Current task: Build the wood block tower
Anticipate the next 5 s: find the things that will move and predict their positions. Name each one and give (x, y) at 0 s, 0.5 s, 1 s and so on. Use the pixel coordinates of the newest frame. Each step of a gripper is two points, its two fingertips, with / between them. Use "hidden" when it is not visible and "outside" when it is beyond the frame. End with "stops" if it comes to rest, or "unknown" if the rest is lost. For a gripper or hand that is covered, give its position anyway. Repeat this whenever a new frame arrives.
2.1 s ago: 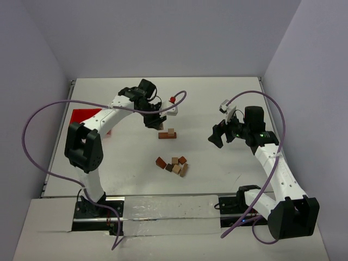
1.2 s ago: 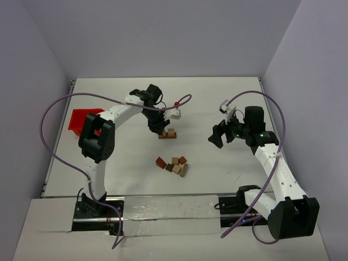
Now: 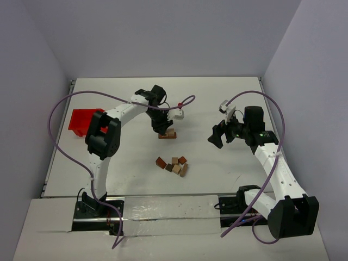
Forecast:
left gripper: (163, 135)/(166, 130) (163, 136)/(166, 130) (162, 135)/(168, 126) (160, 145)/(167, 135) (156, 163)/(163, 153) (165, 168)/(174, 160) (173, 171)/(184, 165) (179, 171)/(188, 167) (181, 172)/(189, 171) (179, 170)/(185, 174) (181, 168)/(185, 172)
right gripper: (208, 140)/(220, 148) (208, 140)/(220, 148) (208, 140)/(220, 148) (208, 140)/(220, 149) (208, 140)/(220, 149) (208, 141)/(220, 149) (208, 141)/(220, 149) (210, 140)/(222, 149) (213, 138)/(223, 148) (214, 136)/(224, 147) (217, 140)/(227, 148)

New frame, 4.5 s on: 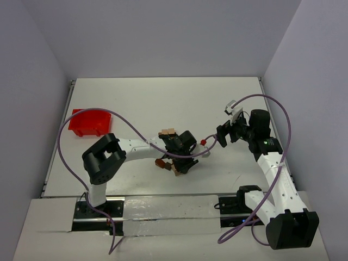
left gripper: (179, 170)/(185, 174) (181, 168)/(185, 172) (182, 168)/(185, 173) (180, 163)/(184, 166) (176, 156)/(181, 158) (175, 154)/(180, 157) (175, 155)/(180, 157) (175, 155)/(180, 157) (171, 153)/(179, 150) (160, 140)/(162, 133) (135, 128)/(131, 118)
right gripper: (214, 136)/(224, 147) (217, 140)/(227, 148) (209, 147)/(213, 159) (185, 160)/(192, 171) (172, 160)/(179, 169) (169, 157)/(175, 166) (170, 157)/(176, 166) (173, 158)/(176, 164) (173, 156)/(177, 162) (179, 139)/(181, 145) (175, 124)/(175, 130)

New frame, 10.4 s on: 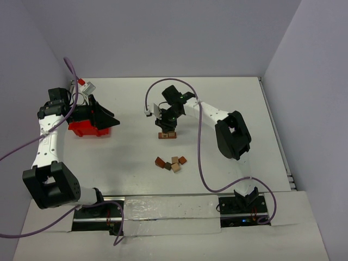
left gripper: (120, 123)/(114, 115) (120, 123)/(114, 115) (120, 123)/(114, 115) (120, 124)/(114, 115) (121, 126)/(115, 116) (146, 147)/(145, 136) (162, 158)/(165, 148) (165, 158)/(171, 151) (169, 162)/(177, 158) stops
right gripper: (167, 127)/(167, 133) (167, 127)/(167, 133) (166, 127)/(166, 134) (165, 125)/(169, 133) (163, 121)/(177, 129) (190, 135)/(204, 142) (206, 144)/(220, 149) (205, 143)/(220, 147) stops

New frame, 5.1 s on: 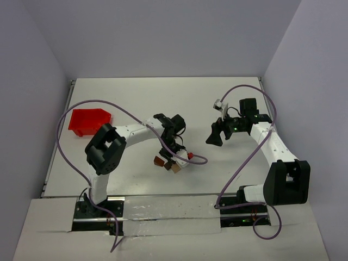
left gripper: (171, 163)/(176, 159) (166, 142)/(171, 138) (162, 125)/(166, 121) (162, 126)/(167, 122) (164, 127)/(168, 123) stops

